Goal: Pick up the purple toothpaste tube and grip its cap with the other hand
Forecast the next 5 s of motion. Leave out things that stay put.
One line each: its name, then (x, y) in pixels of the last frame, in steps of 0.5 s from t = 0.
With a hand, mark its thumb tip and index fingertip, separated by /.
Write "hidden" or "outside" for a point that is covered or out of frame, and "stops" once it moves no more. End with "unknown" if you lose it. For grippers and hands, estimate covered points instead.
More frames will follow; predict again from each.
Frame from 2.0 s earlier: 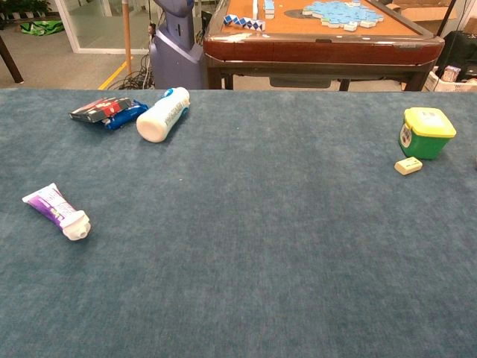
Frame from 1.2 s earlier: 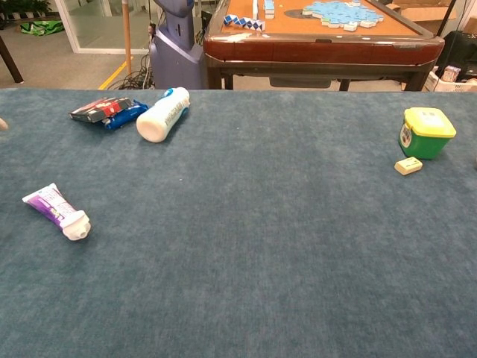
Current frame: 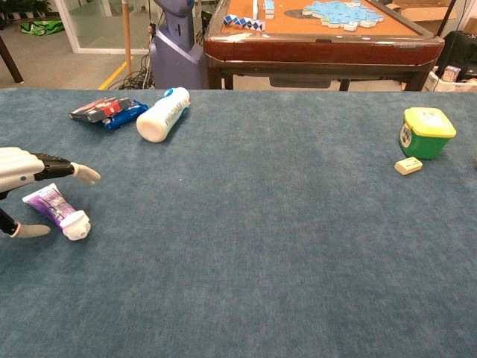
purple toothpaste tube: (60, 211) (64, 208) (64, 208) (64, 208) (61, 210) (59, 210) (62, 202) (71, 183) (107, 153) (145, 138) (165, 125)
left robot hand: (50, 230)/(100, 177) (70, 214)/(110, 166) (57, 217)/(88, 185) (50, 221)/(78, 192) (51, 226)/(78, 200) (49, 224)/(73, 202) (56, 211)/(72, 194) (66, 191)/(78, 174) (101, 163)/(114, 141) (136, 148)/(151, 125) (157, 134)/(168, 112)
right robot hand: outside outside outside outside outside outside outside outside outside (340, 26)/(297, 12) (236, 72)/(218, 54)

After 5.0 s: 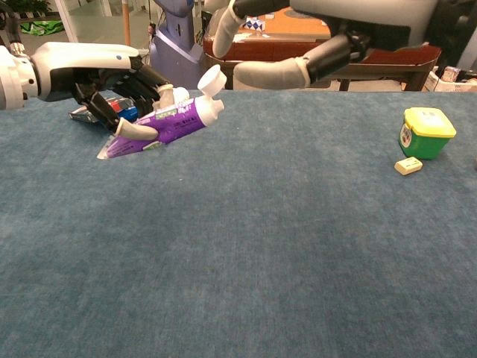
purple toothpaste tube: (165, 125) (168, 125) (162, 120) (157, 105) (150, 88) (166, 78) (180, 71) (180, 62) (175, 59) (172, 59) (169, 57)
left robot hand: (157, 134)/(168, 112) (161, 133)/(171, 112) (156, 127)/(164, 106) (148, 115)/(155, 94) (140, 101)/(145, 77) (157, 95)/(158, 68) (171, 89)/(169, 61) (173, 80)/(167, 53) (171, 76)/(163, 49) (169, 76)/(160, 48) (168, 71)/(158, 45)
right robot hand: (236, 72)/(218, 54) (216, 81)/(206, 62) (235, 86)/(224, 69) (236, 95)/(227, 80) (225, 41)/(215, 16) outside outside outside outside outside outside

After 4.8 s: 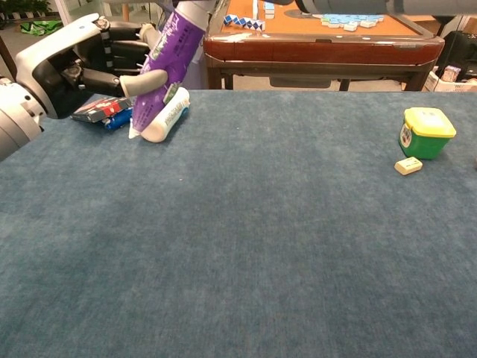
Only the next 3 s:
purple toothpaste tube: (170, 59) (168, 54) (166, 53) (166, 89) (148, 159) (144, 199) (143, 208)
left robot hand: (167, 75)/(158, 48) (169, 66)/(158, 40) (168, 62)/(157, 36) (164, 99)/(159, 73) (147, 166)/(151, 146) (129, 182)/(154, 165) (64, 149)/(93, 121)
right robot hand: outside outside outside outside outside (335, 4)/(313, 0) (407, 64)/(385, 14)

